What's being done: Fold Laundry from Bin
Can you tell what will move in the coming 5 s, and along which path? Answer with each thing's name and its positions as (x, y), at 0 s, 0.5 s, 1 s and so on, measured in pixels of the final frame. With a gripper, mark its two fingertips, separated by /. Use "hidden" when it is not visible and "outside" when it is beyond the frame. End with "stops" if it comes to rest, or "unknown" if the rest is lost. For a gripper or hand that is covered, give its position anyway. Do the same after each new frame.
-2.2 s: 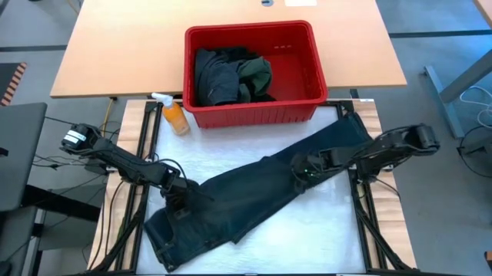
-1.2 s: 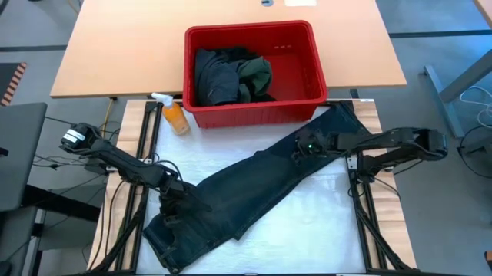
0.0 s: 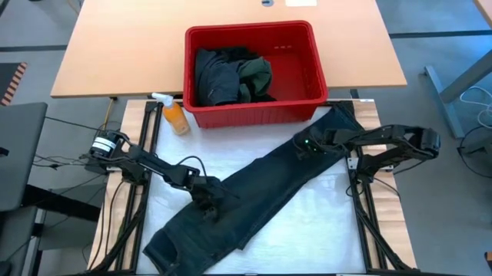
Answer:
dark blue jeans: (244, 192) (242, 197) (240, 200) (239, 201) (235, 202) (234, 202) (229, 206) (226, 209) (222, 212) stops
left gripper: (211, 215)/(216, 212) (207, 217)/(211, 214) (203, 219)/(208, 216) (202, 219)/(207, 217) (199, 219)/(204, 217) (202, 212)/(207, 210) (209, 221)/(213, 218) (204, 228)/(209, 226) (197, 236)/(201, 234) (193, 239)/(197, 237) (191, 239)/(196, 237)
right gripper: (301, 155)/(299, 150) (313, 140)/(310, 135) (322, 128)/(318, 123) (317, 127)/(313, 122) (316, 130)/(313, 125) (314, 150)/(311, 146) (313, 169)/(310, 165) (310, 169)/(307, 165) (307, 164)/(304, 160) (302, 161)/(299, 156) (301, 153)/(298, 148)

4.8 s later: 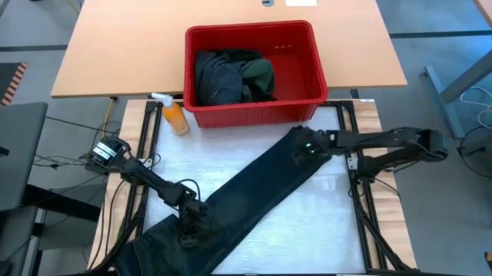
dark blue jeans: (221, 213) (221, 213) (221, 213) (223, 211) (236, 195) (260, 162) (265, 156) (281, 161) (270, 175) (260, 189) (254, 193)
left gripper: (191, 239)/(196, 237) (191, 239)/(196, 237) (191, 239)/(196, 237) (195, 234)/(200, 232) (210, 214)/(215, 211) (233, 181)/(237, 178) (254, 179)/(258, 176) (294, 184)/(298, 180) (254, 179)/(265, 171) (213, 174)/(232, 162) (197, 171)/(212, 160)
right gripper: (298, 159)/(296, 154) (306, 146)/(301, 140) (313, 151)/(307, 144) (311, 152)/(308, 148) (325, 134)/(322, 131) (351, 100)/(350, 97) (362, 95)/(361, 91) (369, 85)/(368, 81) (320, 119)/(319, 115) (270, 152)/(269, 148) (235, 181)/(234, 177)

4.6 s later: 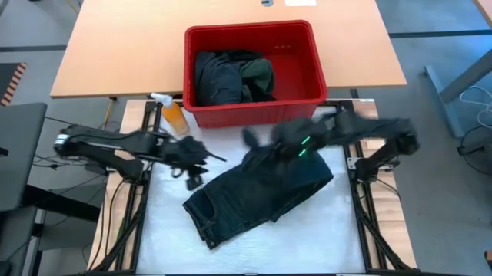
dark blue jeans: (258, 192) (253, 194) (249, 196) stops
left gripper: (204, 172)/(225, 160) (195, 171)/(209, 160) (188, 171)/(196, 162) (194, 177)/(198, 169) (199, 183)/(201, 176) (205, 190)/(207, 184) (211, 197)/(214, 193) (214, 200)/(218, 198) (207, 191)/(211, 189) stops
right gripper: (261, 159)/(259, 155) (229, 186)/(227, 183) (208, 208)/(206, 204) (227, 205)/(224, 199) (247, 203)/(242, 194) (257, 204)/(253, 196) (264, 206)/(261, 200) (270, 206)/(267, 201) (270, 200)/(267, 195) (278, 191)/(275, 187) (289, 183)/(287, 178)

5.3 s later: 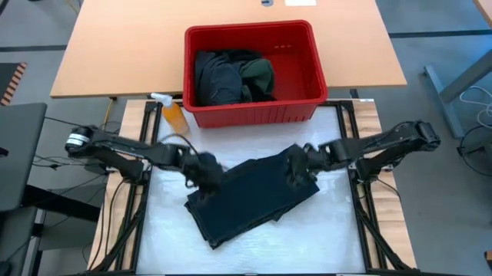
dark blue jeans: (250, 195) (249, 196) (239, 195) (239, 195) (238, 200) (234, 199) (233, 200) (232, 201) (232, 201) (232, 201) (238, 199)
left gripper: (209, 195)/(214, 192) (205, 217)/(210, 215) (203, 212)/(208, 210) (213, 228)/(218, 225) (208, 240)/(213, 237) (196, 227)/(201, 224) (193, 218)/(197, 215) (195, 210)/(199, 206) (199, 205)/(203, 202) (210, 199)/(214, 195) (227, 198)/(230, 194)
right gripper: (292, 178)/(290, 173) (293, 192)/(291, 188) (295, 174)/(293, 169) (280, 165)/(278, 160) (276, 165)/(274, 160) (291, 173)/(289, 168) (291, 189)/(289, 183) (292, 176)/(288, 169) (291, 172)/(288, 166) (289, 171)/(287, 166) (293, 169)/(292, 165)

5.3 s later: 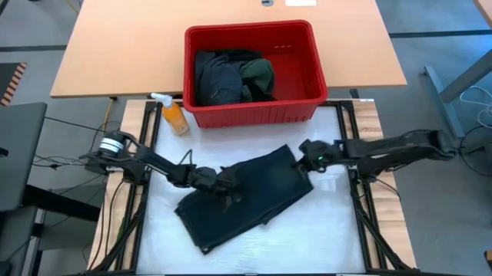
dark blue jeans: (243, 197) (272, 185) (276, 187) (272, 190) (270, 189) (273, 186) (278, 186) (283, 186) (278, 194) (275, 199) (272, 203)
left gripper: (238, 199)/(241, 195) (271, 194)/(274, 190) (280, 184)/(283, 180) (258, 186)/(261, 181) (246, 198)/(249, 192) (274, 202)/(277, 198) (290, 198)/(292, 194) (282, 191)/(284, 186) (248, 190)/(249, 186) (252, 208)/(254, 203) (261, 218)/(264, 212)
right gripper: (297, 169)/(295, 165) (305, 155)/(303, 151) (299, 164)/(297, 160) (285, 172)/(283, 168) (278, 165)/(277, 161) (284, 156)/(283, 152) (288, 157)/(287, 154) (288, 169)/(286, 165) (271, 204)/(269, 199) (261, 228)/(258, 224) (272, 225)/(270, 220)

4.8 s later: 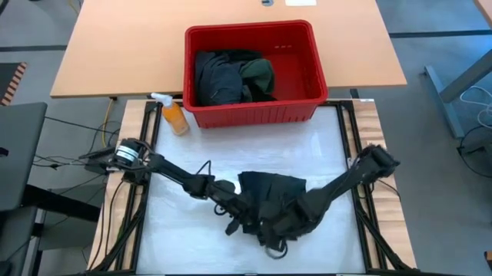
dark blue jeans: (272, 203) (273, 204) (270, 198) (265, 191) (260, 188) (254, 198) (244, 197) (232, 191) (229, 192) stops
left gripper: (260, 220)/(263, 215) (262, 214)/(265, 209) (261, 204)/(264, 199) (259, 194)/(261, 189) (254, 204)/(257, 199) (245, 210)/(247, 205) (230, 202)/(233, 198) (215, 191)/(217, 186) (207, 201)/(210, 196) (204, 202)/(207, 198) (209, 191)/(212, 187)
right gripper: (263, 233)/(261, 228) (287, 213)/(284, 208) (283, 209)/(281, 203) (279, 207)/(276, 202) (282, 195)/(281, 190) (283, 203)/(281, 198) (273, 196)/(271, 191) (261, 182)/(259, 178) (265, 186)/(264, 181) (260, 194)/(258, 189) (239, 209)/(237, 204)

